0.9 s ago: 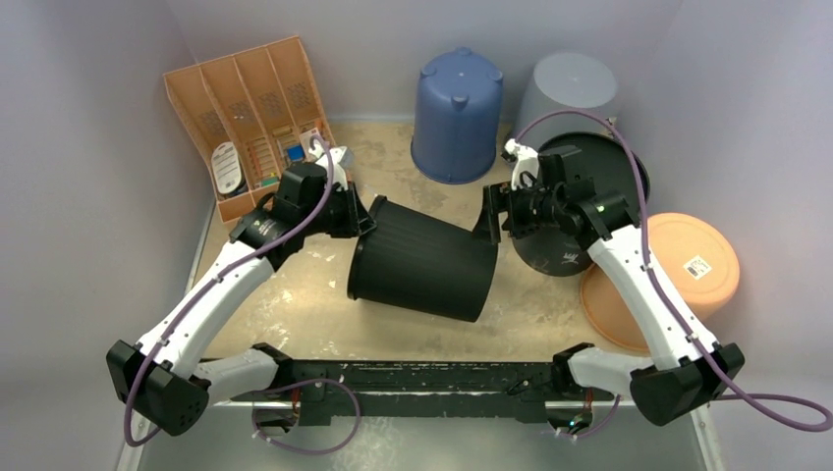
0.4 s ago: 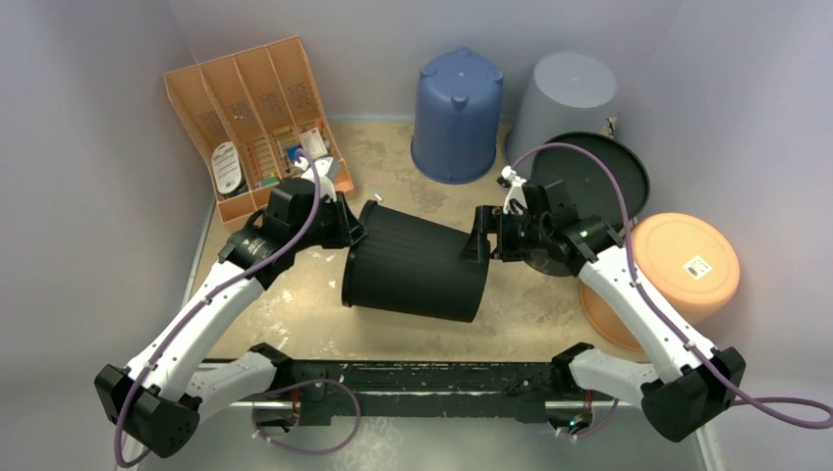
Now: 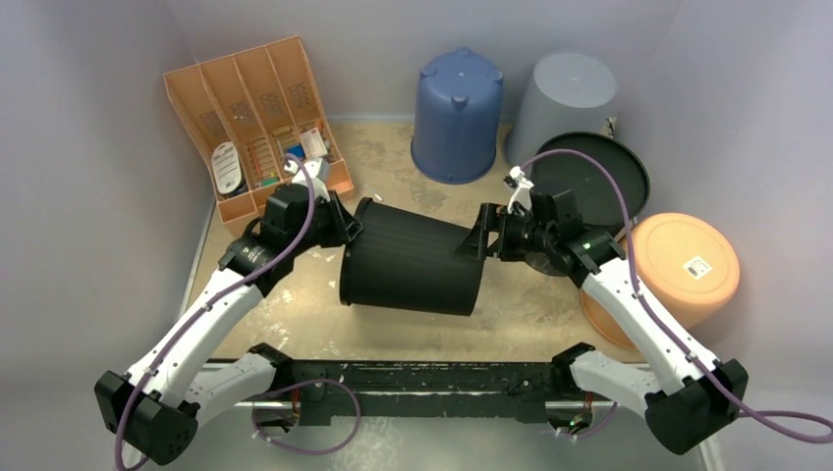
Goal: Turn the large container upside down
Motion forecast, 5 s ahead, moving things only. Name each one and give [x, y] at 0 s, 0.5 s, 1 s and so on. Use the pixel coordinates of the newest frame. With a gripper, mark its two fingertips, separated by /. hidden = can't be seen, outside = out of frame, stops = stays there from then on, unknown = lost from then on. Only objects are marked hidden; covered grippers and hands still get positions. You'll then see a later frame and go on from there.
large black ribbed bucket: [411, 259] [424, 254] [433, 251] [448, 282] [454, 308] [450, 312] [450, 312] [451, 297] [445, 296] [448, 301] [455, 292]
robot's left gripper: [358, 228]/[362, 227] [366, 210]/[370, 209] [381, 233]/[383, 233] [382, 226]/[383, 226] [383, 216]/[384, 215] [372, 191]/[375, 191] [375, 210]/[378, 211] [372, 272]/[376, 275] [383, 281]/[387, 282] [393, 287]/[396, 289] [409, 343]/[413, 344]
robot's right gripper: [454, 251]/[480, 252] [457, 204]/[484, 196] [425, 188]/[447, 177] [400, 213]/[419, 199] [411, 232]/[432, 220] [441, 209]/[473, 191] [468, 261]/[501, 245] [446, 222]/[482, 216] [448, 203]/[484, 201] [455, 215]/[492, 209] [505, 266]/[541, 273]

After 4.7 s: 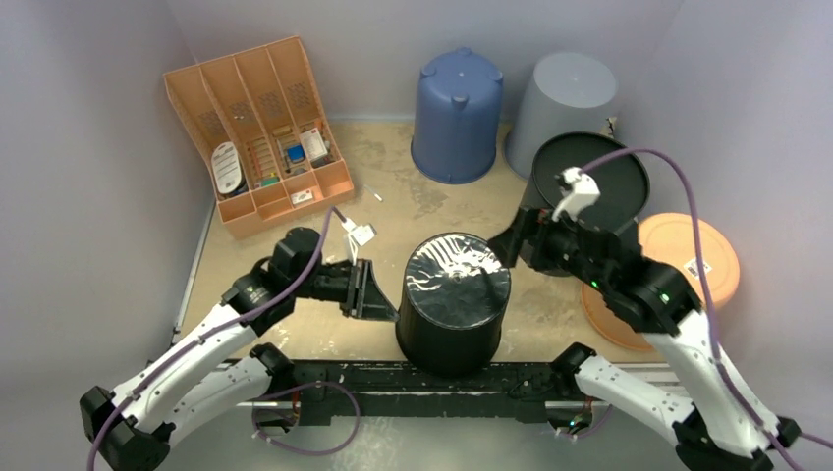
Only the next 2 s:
large black ribbed bucket: [452, 303] [457, 283] [463, 263] [414, 226] [404, 217]
robot's left gripper: [397, 316]/[400, 317] [422, 335]/[428, 335] [409, 270]/[419, 268] [286, 214]/[307, 203] [277, 178]/[309, 164]
robot's right gripper: [489, 240]/[527, 237] [501, 261]/[536, 273] [482, 258]/[517, 264] [427, 214]/[457, 218] [446, 95]/[492, 98]

